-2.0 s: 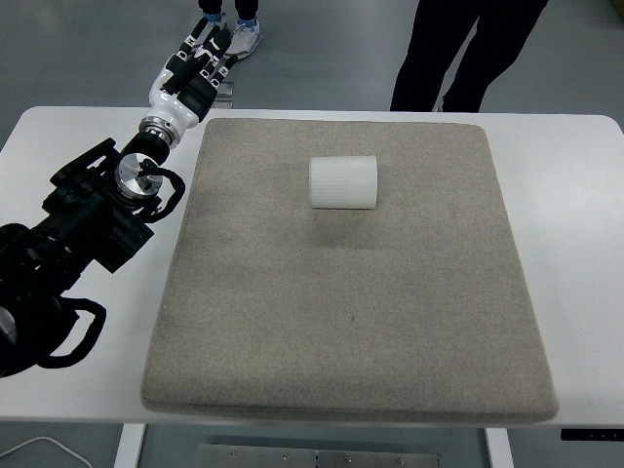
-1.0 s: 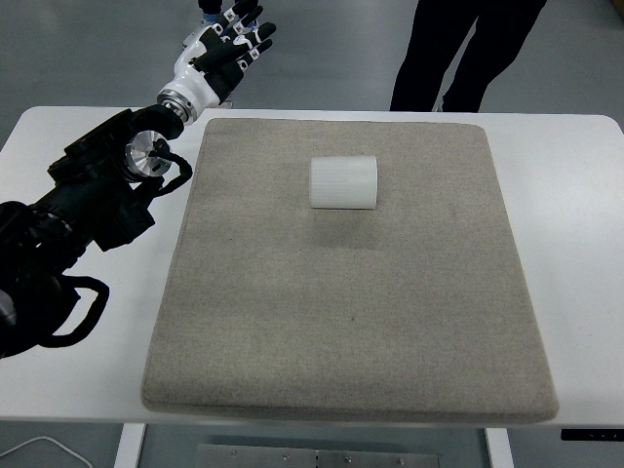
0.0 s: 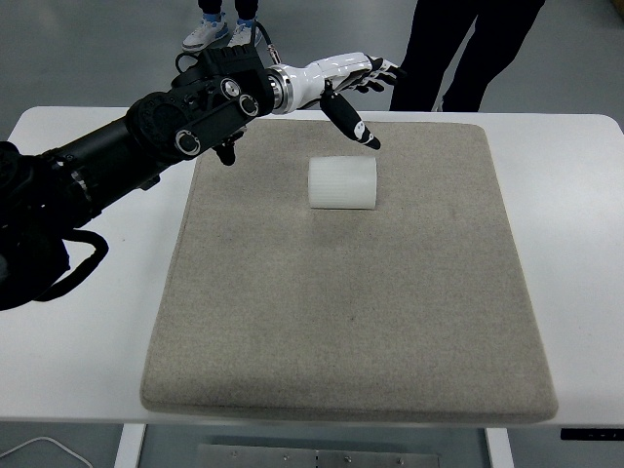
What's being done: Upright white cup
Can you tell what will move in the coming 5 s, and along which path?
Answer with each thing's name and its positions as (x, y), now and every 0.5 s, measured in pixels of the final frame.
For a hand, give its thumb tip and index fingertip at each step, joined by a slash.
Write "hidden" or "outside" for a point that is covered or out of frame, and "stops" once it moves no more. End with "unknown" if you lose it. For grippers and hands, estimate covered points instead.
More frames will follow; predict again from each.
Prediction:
white cup: (343, 182) (343, 182) (343, 182) (343, 182) (343, 182) (343, 182) (343, 182) (341, 185) (339, 186) (350, 180) (382, 163)
black and white robot hand: (378, 147)/(406, 74) (355, 164)/(383, 99) (356, 180)/(386, 118) (356, 194)/(388, 134) (354, 201)/(387, 142) (350, 204)/(383, 147) (348, 205)/(381, 152) (345, 212)/(379, 161) (344, 214)/(379, 164) (357, 208)/(390, 155) (391, 189)/(419, 131)

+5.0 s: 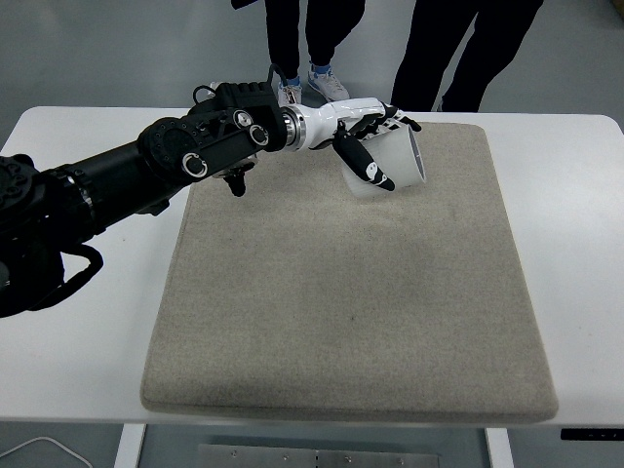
white cup: (383, 162) (383, 145) (341, 132) (304, 147) (294, 164) (294, 164) (295, 167) (294, 168) (290, 164) (278, 170) (275, 172)
black and white robot hand: (393, 188)/(420, 130) (391, 170)/(411, 104) (347, 156)/(360, 85) (311, 169)/(319, 100) (301, 185)/(307, 119) (301, 183)/(305, 119) (302, 187)/(306, 122) (302, 187)/(305, 123) (300, 183)/(298, 119) (299, 182)/(294, 110) (300, 177)/(293, 103)

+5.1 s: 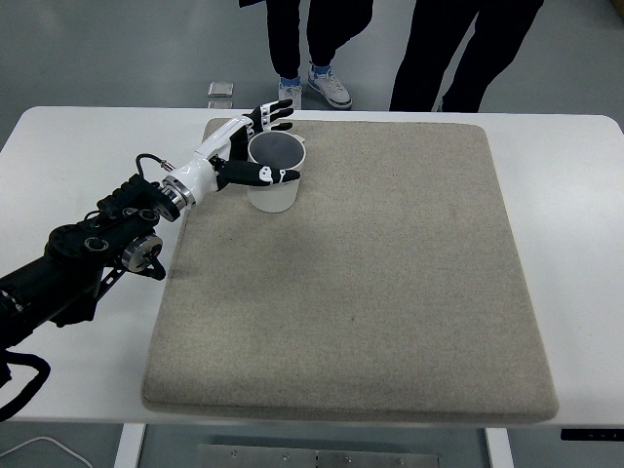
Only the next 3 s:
black and white robot hand: (300, 175)/(293, 101) (299, 145)/(287, 69) (286, 83)/(262, 11) (247, 24)/(206, 0) (209, 10)/(161, 4) (222, 38)/(187, 25) (230, 41)/(203, 37)

